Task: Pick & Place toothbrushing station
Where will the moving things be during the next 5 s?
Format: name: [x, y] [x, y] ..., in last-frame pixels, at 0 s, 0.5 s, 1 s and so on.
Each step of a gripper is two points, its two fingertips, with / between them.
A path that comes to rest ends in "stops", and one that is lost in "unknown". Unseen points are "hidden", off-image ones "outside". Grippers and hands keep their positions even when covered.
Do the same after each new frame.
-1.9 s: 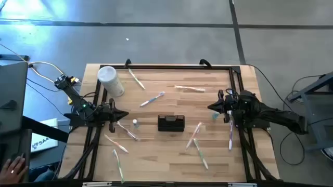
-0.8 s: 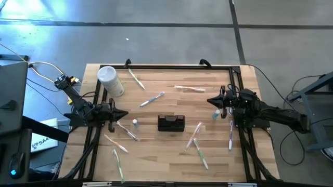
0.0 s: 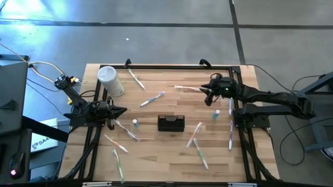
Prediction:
wrapped pink toothbrush: [190, 88] [190, 88] [190, 88] [190, 88] [189, 88] [190, 88] [191, 90] [191, 95] [188, 103] [184, 111] [181, 112]
robot's left gripper: [127, 110]/[127, 110] [126, 106]/[127, 111] [126, 104]/[127, 111] [126, 103]/[127, 110] [126, 103]/[127, 109] [125, 102]/[127, 109] [125, 102]/[127, 109] [125, 102]/[127, 108] [123, 105]/[124, 114] [150, 101]/[152, 109] [171, 107]/[172, 115]
robot's right gripper: [199, 88]/[200, 86] [191, 85]/[195, 79] [188, 89]/[190, 83] [188, 89]/[191, 83] [188, 90]/[191, 85] [191, 88]/[191, 88] [192, 87]/[192, 87] [187, 90]/[187, 90] [189, 103]/[189, 103] [184, 111]/[184, 110] [180, 112]/[180, 112]

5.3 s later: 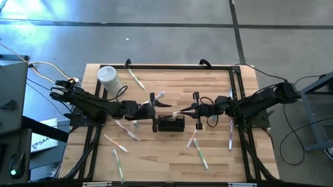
wrapped pink toothbrush: [180, 112] [180, 110] [179, 111] [178, 111] [178, 111] [178, 111] [177, 113] [176, 114] [169, 117] [163, 115] [160, 111]
robot's left gripper: [172, 107]/[173, 116] [175, 106]/[176, 114] [177, 106]/[177, 114] [182, 107]/[183, 116] [182, 107]/[182, 116] [180, 108]/[181, 116] [179, 112]/[179, 116] [179, 114]/[179, 115] [174, 116]/[174, 117] [159, 107]/[159, 107] [161, 105]/[161, 105]
robot's right gripper: [180, 112]/[180, 112] [179, 110]/[179, 110] [179, 110]/[179, 110] [179, 110]/[179, 109] [179, 110]/[179, 109] [179, 110]/[179, 109] [179, 110]/[179, 110] [179, 112]/[179, 110] [182, 109]/[183, 98] [182, 111]/[184, 99] [182, 114]/[183, 102]

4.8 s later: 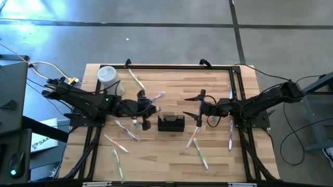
robot's left gripper: [161, 108]/[161, 108] [164, 107]/[164, 107] [165, 108]/[165, 108] [164, 109]/[164, 110] [164, 112]/[164, 112] [163, 111]/[163, 112] [163, 110]/[164, 113] [163, 107]/[166, 115] [163, 105]/[165, 114] [155, 102]/[158, 111] [129, 107]/[135, 115]

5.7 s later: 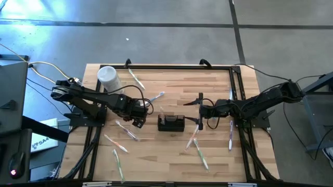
small blue bottle with white cap: [136, 123] [136, 123] [136, 123] [136, 123] [136, 123] hidden hidden hidden hidden [160, 132] [168, 125]
robot's left gripper: [128, 117]/[136, 121] [130, 118]/[138, 122] [132, 119]/[139, 123] [133, 119]/[140, 124] [132, 121]/[139, 125] [133, 121]/[139, 125] [134, 122]/[137, 124] [131, 123]/[133, 125] [142, 129]/[143, 133] [158, 130]/[158, 134] [167, 119]/[166, 123]
robot's right gripper: [183, 116]/[183, 105] [183, 117]/[183, 106] [183, 117]/[183, 106] [184, 120]/[183, 109] [184, 120]/[183, 109] [184, 120]/[183, 109] [184, 120]/[183, 109] [184, 120]/[183, 109] [184, 120]/[183, 109] [188, 118]/[188, 107] [191, 117]/[192, 106]

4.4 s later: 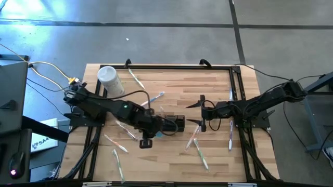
small blue bottle with white cap: [158, 133] [168, 125] [171, 123] [173, 122] [172, 123] hidden hidden hidden hidden hidden hidden
robot's left gripper: [156, 131]/[156, 135] [166, 121]/[165, 125] [169, 119]/[168, 123] [170, 119]/[169, 122] [169, 120]/[168, 123] [170, 122]/[169, 125] stops
robot's right gripper: [186, 119]/[186, 108] [191, 117]/[191, 106] stops

